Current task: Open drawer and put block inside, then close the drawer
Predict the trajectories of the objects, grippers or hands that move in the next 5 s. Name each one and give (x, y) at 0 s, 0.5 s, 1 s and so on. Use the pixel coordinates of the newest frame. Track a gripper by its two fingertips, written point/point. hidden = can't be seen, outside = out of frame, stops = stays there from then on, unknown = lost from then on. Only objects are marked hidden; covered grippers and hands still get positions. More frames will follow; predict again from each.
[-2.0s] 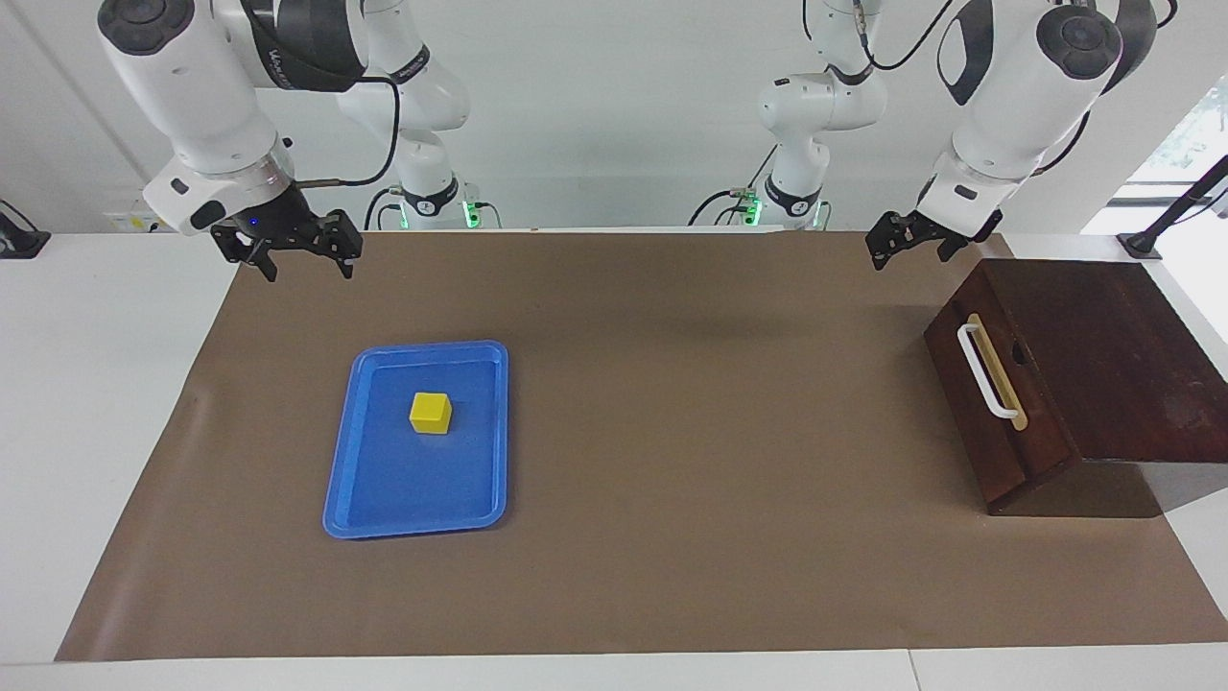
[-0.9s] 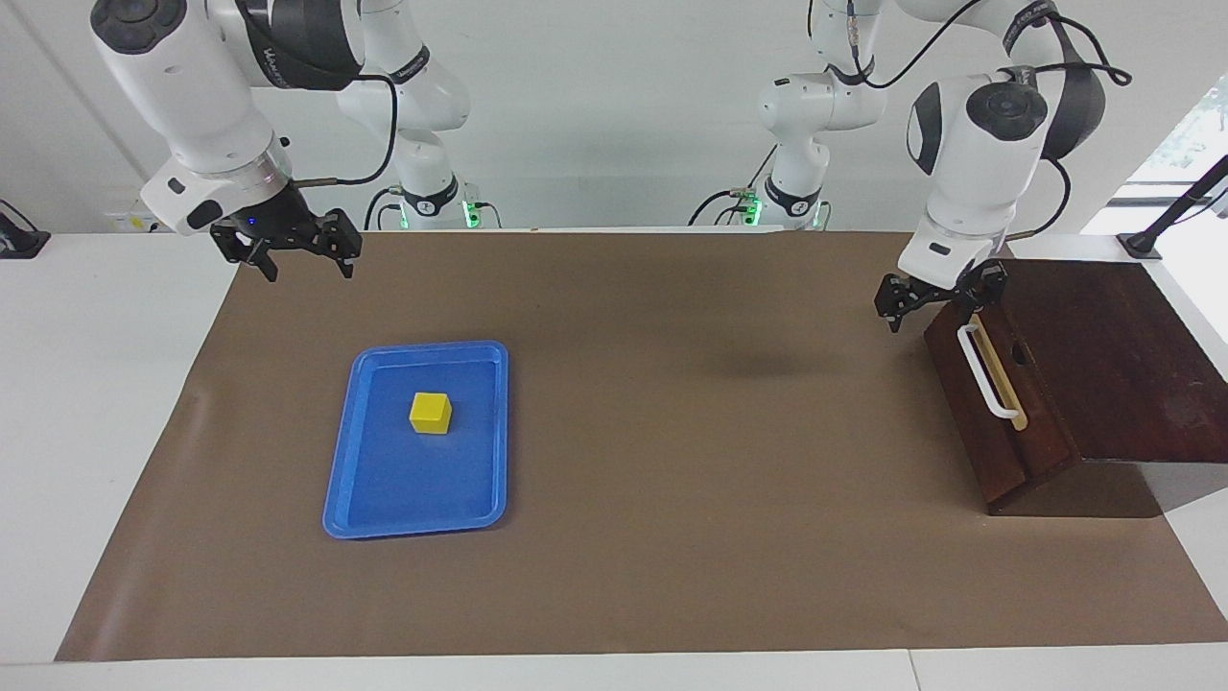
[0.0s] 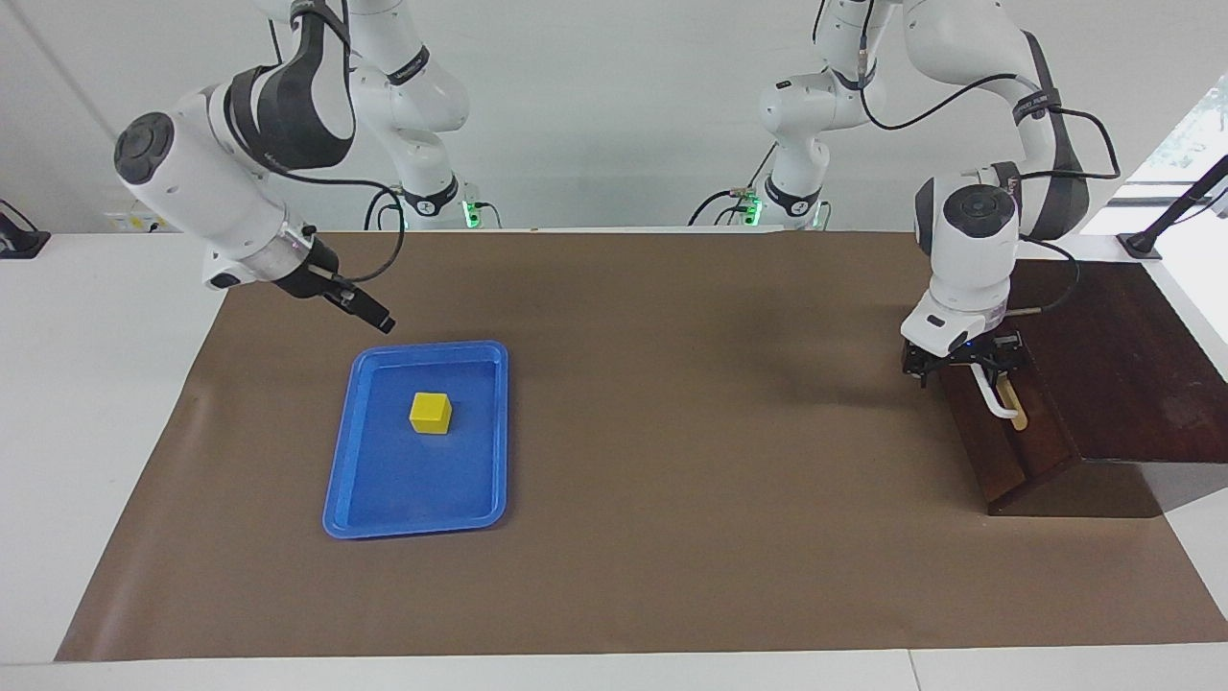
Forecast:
yellow block: (430, 413) (430, 413) (430, 413) (430, 413) (430, 413) (430, 413) (451, 407) (511, 390) (579, 376) (625, 368) (633, 367)
wooden drawer with white handle: (1061, 378) (1027, 378) (959, 384) stops
robot's left gripper: (927, 384)/(991, 382) (893, 395)/(955, 389) (803, 390)/(861, 382) (802, 366)/(861, 353) (764, 331)/(800, 296) (743, 339)/(746, 293) (733, 362)/(722, 316) (728, 368)/(716, 323) (717, 373)/(704, 329) (697, 383)/(679, 338) (670, 391)/(650, 345)
robot's right gripper: (351, 306)/(389, 329) (397, 361)/(404, 403) (418, 381)/(421, 427) (421, 384)/(423, 430) (422, 387)/(423, 434) (430, 397)/(431, 426) (429, 399)/(430, 426) (484, 385)/(484, 417) (582, 356)/(585, 388) (630, 350)/(632, 381) (632, 349)/(634, 381)

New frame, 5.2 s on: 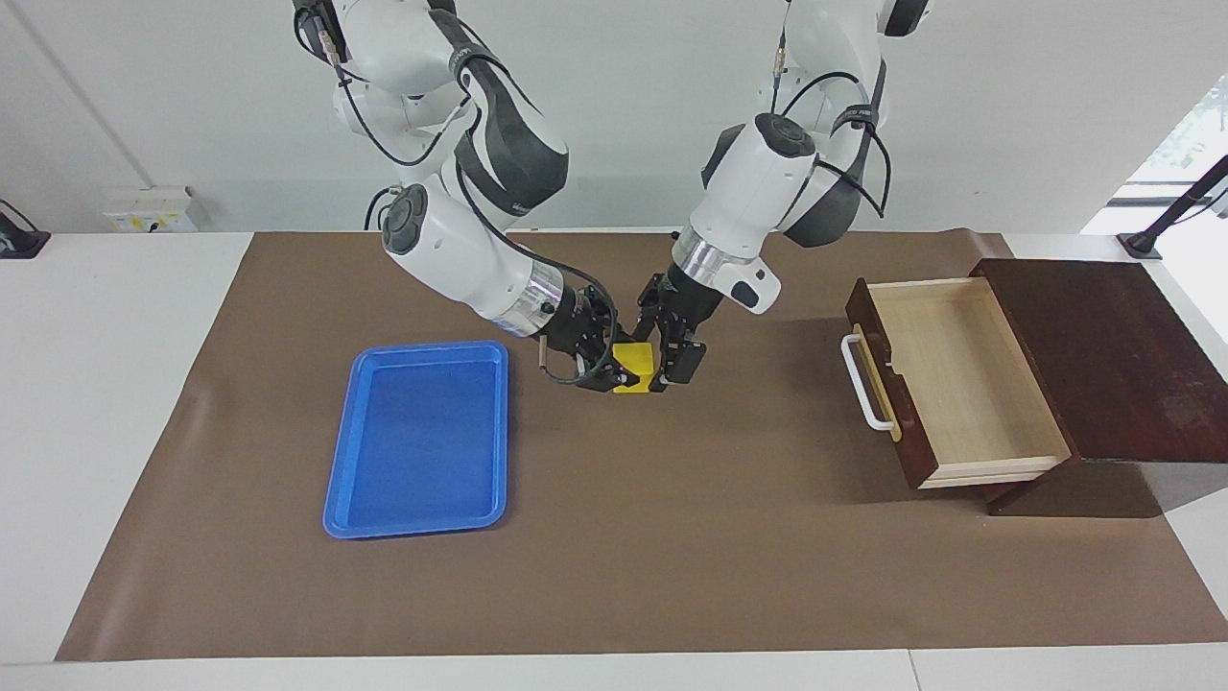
yellow block: (633, 367) (630, 368) (627, 370) (626, 368) (660, 363) (792, 349) (922, 335) (932, 337) (921, 344) (921, 344) (933, 342)
robot's left gripper: (657, 390)/(638, 344) (653, 394)/(633, 348) (638, 399)/(623, 361) (634, 400)/(624, 371) (646, 395)/(636, 366) (827, 365)/(810, 334) (936, 365)/(915, 335) (940, 358)/(921, 330) (952, 366)/(922, 322) (850, 362)/(845, 314) (888, 383)/(878, 336)
robot's right gripper: (632, 349)/(634, 381) (629, 351)/(631, 383) (628, 352)/(630, 384) (628, 351)/(630, 383) (623, 341)/(624, 393) (611, 345)/(608, 402) (508, 347)/(508, 405) (405, 322)/(436, 360) (306, 297)/(366, 306) (256, 274)/(326, 268) (249, 288)/(318, 280)

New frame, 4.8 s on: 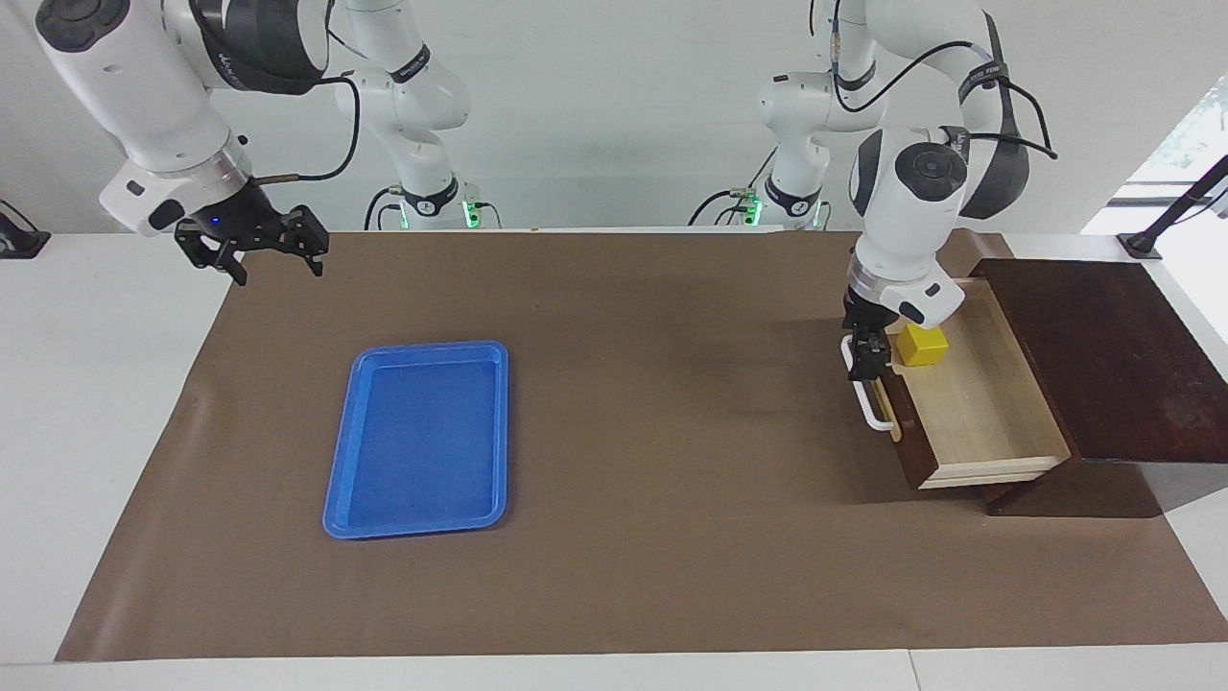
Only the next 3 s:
yellow block: (921, 344) (946, 340) hidden hidden hidden hidden hidden
wooden drawer with white handle: (957, 384) (982, 378) (1061, 378) stops
robot's left gripper: (859, 379)/(852, 331) (910, 382)/(899, 334) (1013, 377)/(999, 331) (969, 380)/(966, 334) (899, 319)/(945, 290) (877, 298)/(934, 286) (869, 269)/(930, 259)

